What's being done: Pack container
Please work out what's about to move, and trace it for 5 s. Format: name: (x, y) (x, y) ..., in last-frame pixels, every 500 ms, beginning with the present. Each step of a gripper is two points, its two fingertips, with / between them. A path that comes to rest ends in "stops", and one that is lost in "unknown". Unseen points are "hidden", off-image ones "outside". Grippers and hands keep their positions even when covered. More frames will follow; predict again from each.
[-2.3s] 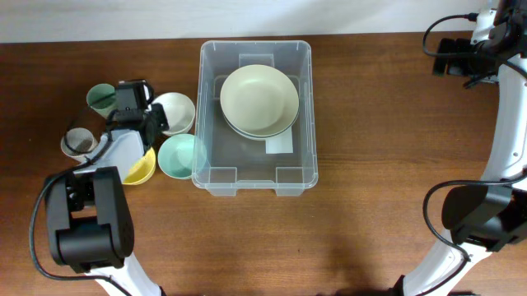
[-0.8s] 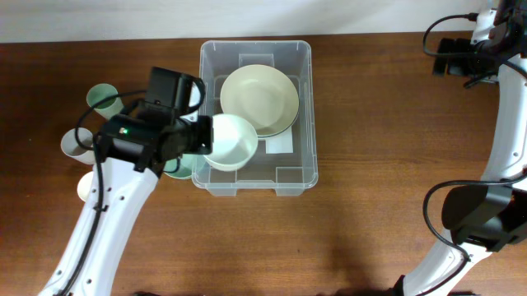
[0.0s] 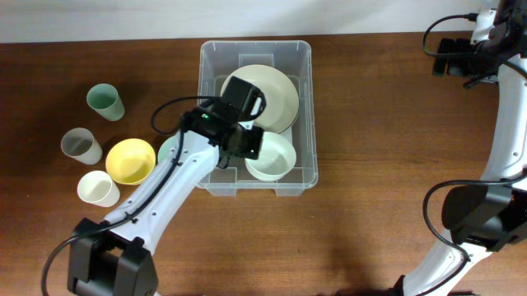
small white bowl: (270, 156) (282, 160) stops
small teal bowl: (182, 156) (182, 156) (182, 156) (182, 156) (182, 156) (182, 156) (182, 156) (184, 156) (176, 136) (184, 94) (239, 97)
robot's left gripper: (246, 142)/(246, 142) (262, 144)/(262, 144) (259, 140)/(267, 142) (215, 108)/(224, 109) (141, 127)/(174, 122) (141, 129)/(175, 137) (159, 132)/(183, 156) (171, 139)/(183, 151) (178, 139)/(178, 139) (141, 74)/(141, 74) (232, 94)/(232, 94)

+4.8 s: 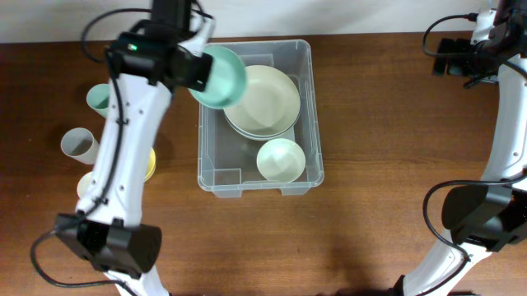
small teal bowl: (217, 77) (271, 127) (283, 147) (281, 160) stops
small yellow bowl: (131, 161) (131, 161) (131, 161) (131, 161) (131, 161) (131, 161) (131, 161) (130, 163) (131, 156) (178, 148) (225, 140)
robot's left gripper: (193, 70)/(193, 70) (260, 124)/(260, 124) (263, 139)/(263, 139) (249, 129)/(271, 137) (128, 113)/(155, 106) (118, 147)/(140, 135) (128, 150)/(150, 136) (142, 151)/(148, 147) (150, 144)/(150, 144) (176, 104)/(176, 104) (232, 97)/(232, 97)

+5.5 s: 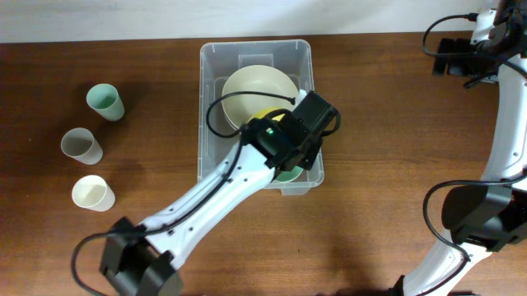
small yellow bowl: (273, 132) (276, 142) (282, 159) stops
robot's left gripper: (296, 142)/(296, 142) (295, 143)/(304, 147) (220, 91)/(253, 95) (60, 112)/(91, 98) (67, 128)/(90, 123) (101, 145)/(106, 144) (98, 135)/(98, 135) (190, 84)/(191, 84) (239, 128)/(239, 129) (244, 150)/(244, 151) (248, 156)/(258, 159)

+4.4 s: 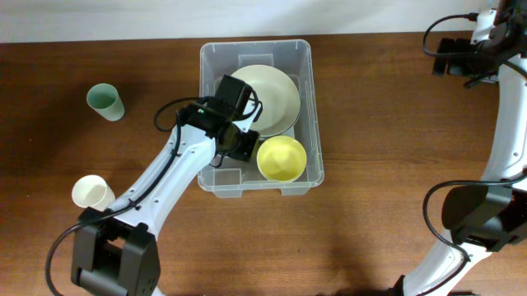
green cup: (105, 102) (105, 102) (105, 102) (105, 102) (105, 102) (105, 102) (105, 102) hidden hidden hidden (239, 145)
robot's left gripper: (244, 147)/(245, 147) (248, 156)/(257, 159) (250, 140)/(261, 145) (164, 78)/(189, 82) (93, 68)/(118, 66) (106, 89)/(128, 87) (115, 102)/(131, 101) (119, 103)/(119, 103) (149, 83)/(150, 83) (244, 133)/(245, 133) (248, 143)/(248, 144)

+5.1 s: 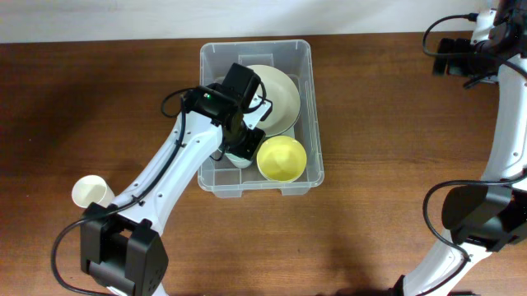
white cup: (93, 193) (93, 193) (93, 193) (93, 193) (95, 194) (100, 172) (110, 118) hidden hidden (233, 141) (233, 141)
robot's left gripper: (248, 147)/(248, 147) (227, 122)/(251, 131) (104, 133)/(125, 128) (96, 190)/(114, 178) (103, 199)/(119, 187) (94, 176)/(95, 175) (157, 102)/(158, 102) (245, 123)/(246, 123) (253, 139)/(253, 139) (244, 142)/(249, 143) (175, 77)/(208, 77)

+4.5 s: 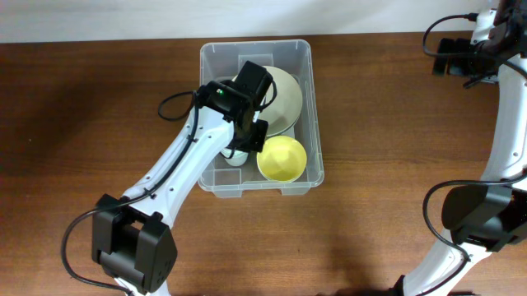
robot's left gripper: (244, 142)/(249, 143) (175, 77)/(208, 77) (78, 77)/(128, 61) stops
robot's right gripper: (436, 65)/(481, 71) (436, 65)/(481, 71) (436, 65)/(481, 71) (436, 65)/(481, 71) (436, 65)/(482, 71) (505, 78)/outside (477, 220)/outside (400, 168)/(455, 165) (376, 175)/(423, 169) (376, 177)/(421, 174) (374, 180)/(418, 177)

